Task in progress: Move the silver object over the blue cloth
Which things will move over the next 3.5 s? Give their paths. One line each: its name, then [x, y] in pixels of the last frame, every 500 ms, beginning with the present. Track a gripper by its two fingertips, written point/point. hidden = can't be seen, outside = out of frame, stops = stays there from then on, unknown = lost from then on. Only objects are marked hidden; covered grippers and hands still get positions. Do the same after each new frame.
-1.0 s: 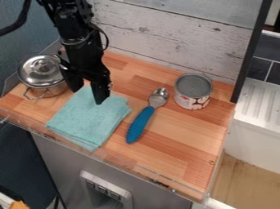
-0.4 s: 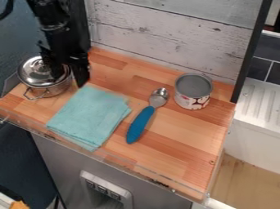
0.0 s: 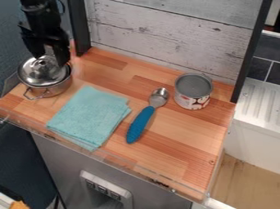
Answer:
silver pot lid: [43, 71] [43, 71] [46, 72] [46, 72] [41, 57] [64, 85] [82, 105] [89, 117]
black robot gripper: [38, 58]/[62, 66] [31, 53]/[53, 61] [35, 68]/[52, 73] [39, 69]/[50, 72] [35, 55]/[48, 59] [57, 83]/[70, 88] [76, 104]/[88, 110] [84, 115]/[95, 120]

